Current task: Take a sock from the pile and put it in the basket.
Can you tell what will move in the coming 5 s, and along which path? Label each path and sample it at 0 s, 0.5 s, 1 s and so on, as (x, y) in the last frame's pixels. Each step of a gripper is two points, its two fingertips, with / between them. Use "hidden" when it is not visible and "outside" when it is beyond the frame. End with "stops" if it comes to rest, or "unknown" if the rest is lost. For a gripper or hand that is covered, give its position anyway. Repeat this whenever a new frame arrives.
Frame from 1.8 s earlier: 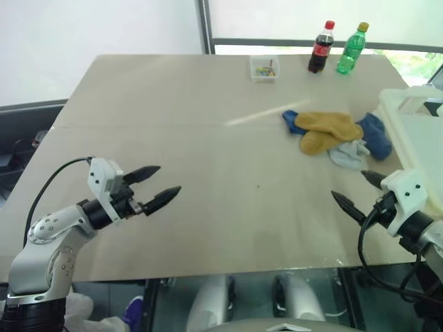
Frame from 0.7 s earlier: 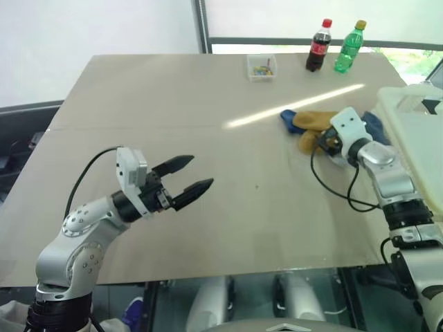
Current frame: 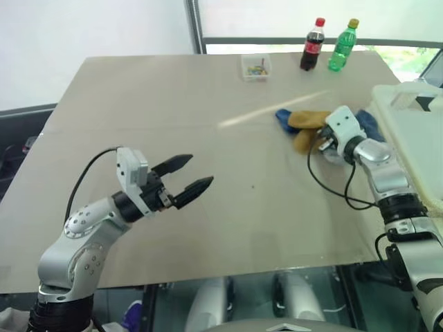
mustard yellow sock: (323, 122) (279, 158) (253, 199) (256, 198) (258, 198) (262, 205) (264, 210) (263, 211) stops
mustard yellow sock: (323, 136) (325, 132) (325, 132) (327, 133) (328, 133) (329, 133) (327, 133) (326, 132) (323, 130) (284, 143) (247, 161)
left gripper: (193, 156)/(214, 177) (198, 160)/(217, 181) (198, 181)/(215, 203) (211, 188)/(224, 203) (223, 196)/(232, 203) (227, 204)/(235, 209) (218, 200)/(231, 216) (210, 173)/(226, 198) (207, 162)/(224, 186) (204, 163)/(223, 186) (198, 170)/(216, 191)
right gripper: (323, 131)/(329, 129) (278, 167)/(282, 165) (262, 207)/(265, 201) (269, 203)/(273, 198) (276, 199)/(280, 194) (286, 203)/(290, 198) (289, 197)/(299, 179) (292, 162)/(312, 145) (299, 148)/(308, 142) (266, 160)/(271, 156) (233, 174)/(241, 165)

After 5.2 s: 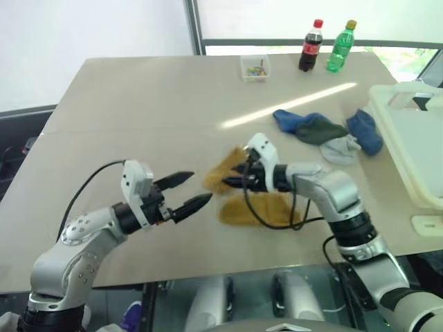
mustard yellow sock: (260, 212) (260, 212) (261, 212) (259, 212) (260, 212) (260, 212) (262, 214) (263, 213) (264, 206) stops
mustard yellow sock: (233, 169) (235, 167) (238, 165) (255, 167) (258, 196) (258, 206) (262, 212) (262, 212) (264, 204) stops
left gripper: (195, 173)/(213, 194) (199, 178)/(212, 191) (209, 178)/(215, 182) (220, 172)/(225, 174) (219, 199)/(224, 202) (219, 203)/(224, 205) (218, 199)/(230, 217) (216, 194)/(229, 214) (215, 187)/(232, 201) (217, 180)/(236, 192) (220, 178)/(239, 190)
right gripper: (221, 180)/(230, 168) (238, 167)/(246, 159) (252, 159)/(257, 154) (278, 162)/(282, 160) (284, 192)/(290, 190) (284, 205)/(289, 203) (285, 212)/(291, 210) (287, 209)/(292, 207) (285, 200)/(291, 198) (287, 198)/(292, 196) (289, 195)/(302, 184)

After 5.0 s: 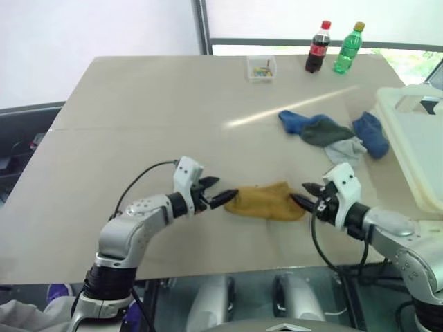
mustard yellow sock: (266, 203) (265, 203) (264, 203) (266, 202) (269, 202) (274, 202) (276, 203) (270, 203) (265, 203) (267, 203) (271, 202)
mustard yellow sock: (267, 202) (266, 201) (265, 201) (266, 200) (269, 199) (273, 198) stops
left gripper: (220, 178)/(239, 190) (221, 184)/(234, 192) (223, 192)/(229, 195) (235, 194)/(239, 196) (253, 196)/(256, 199) (264, 187)/(267, 190) (280, 185)/(283, 187) (264, 192)/(268, 192) (250, 194)/(254, 192) (238, 196)/(243, 196) (261, 195)/(264, 196)
right gripper: (289, 195)/(302, 184) (289, 194)/(294, 190) (279, 204)/(283, 200) (277, 205)/(281, 201) (276, 203)/(280, 201) (278, 205)/(282, 202) stops

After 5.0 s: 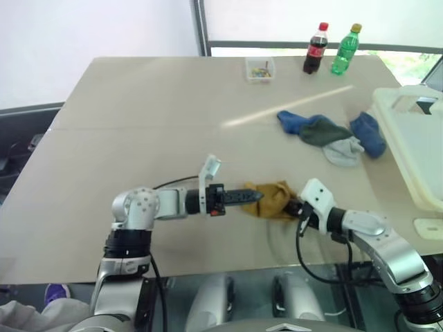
mustard yellow sock: (271, 202) (280, 203) (281, 202) (284, 201) (287, 201) (285, 201) (282, 201) (284, 199) (308, 172) (364, 144) (408, 120)
mustard yellow sock: (274, 199) (280, 201) (281, 200) (284, 199) (287, 199) (285, 199) (282, 200) (284, 197) (308, 171) (364, 143) (408, 120)
left gripper: (261, 195)/(264, 196) (278, 196)/(280, 194) (290, 192)/(293, 190) (301, 188)/(304, 186) (305, 193)/(309, 192) (275, 186)/(282, 199) (246, 181)/(256, 206) (245, 177)/(256, 202) (249, 167)/(262, 193) (257, 154)/(273, 178) (260, 146)/(281, 169)
right gripper: (281, 206)/(284, 203) (282, 206)/(286, 203) (285, 206)/(288, 202) (292, 204)/(298, 197) (298, 201)/(311, 182) (289, 199)/(303, 186) (282, 198)/(295, 189) (283, 195)/(291, 190) (306, 168)/(311, 166) (358, 141)/(366, 135) (402, 120)/(417, 102)

